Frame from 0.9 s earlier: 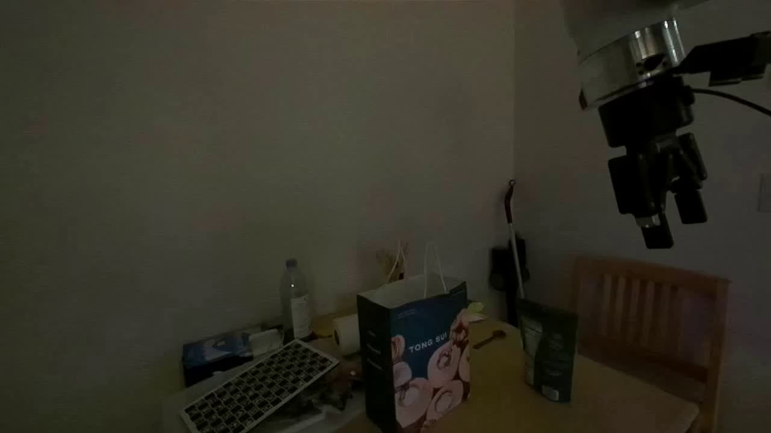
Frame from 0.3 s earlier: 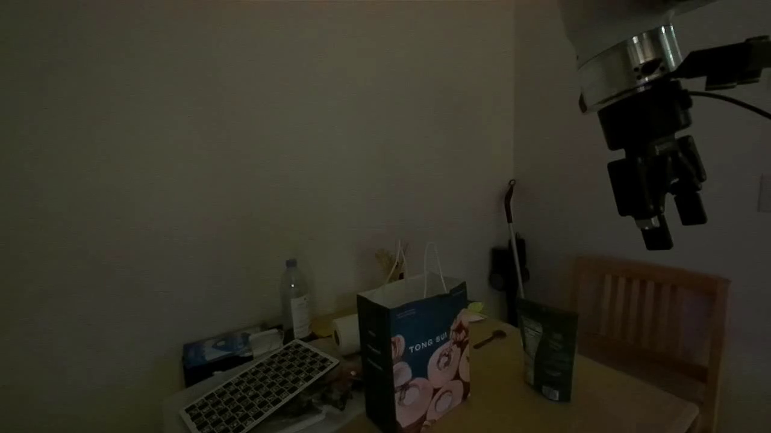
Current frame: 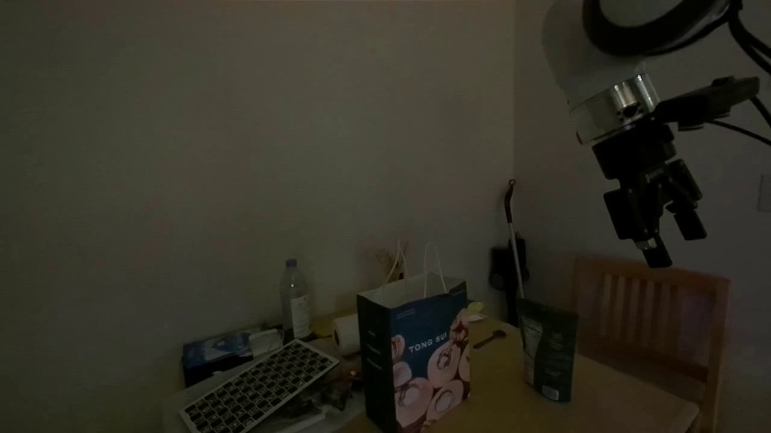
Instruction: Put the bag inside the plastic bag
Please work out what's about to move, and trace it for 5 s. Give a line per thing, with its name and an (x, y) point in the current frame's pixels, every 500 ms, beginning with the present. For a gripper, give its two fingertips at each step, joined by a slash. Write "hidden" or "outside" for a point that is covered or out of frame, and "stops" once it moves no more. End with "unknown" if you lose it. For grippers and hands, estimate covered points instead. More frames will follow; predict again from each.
gripper: (696, 239)/(663, 265) (694, 241)/(661, 267) (648, 262)/(614, 286) (645, 270)/(613, 294) (605, 274)/(576, 297) (596, 278)/(568, 300) (580, 288)/(557, 309) (562, 295)/(540, 315) (556, 293)/(533, 311) (554, 296)/(531, 314) (557, 303)/(534, 321)

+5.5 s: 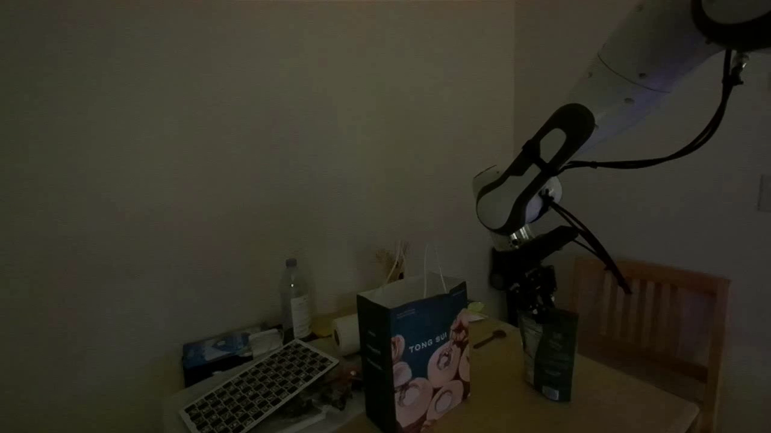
green snack pouch: (548, 350) (549, 350) (549, 348) (533, 309) (526, 294) (504, 277) (468, 240) (445, 221) hidden hidden hidden
gripper: (553, 312)/(541, 322) (545, 317)/(545, 317) (545, 314)/(545, 314) (527, 264)/(527, 264) (531, 265)/(531, 265) (503, 245)/(503, 245) (466, 206)/(466, 206) (450, 188)/(450, 188) (441, 208)/(441, 208) (443, 220)/(440, 223) (447, 209)/(434, 224)

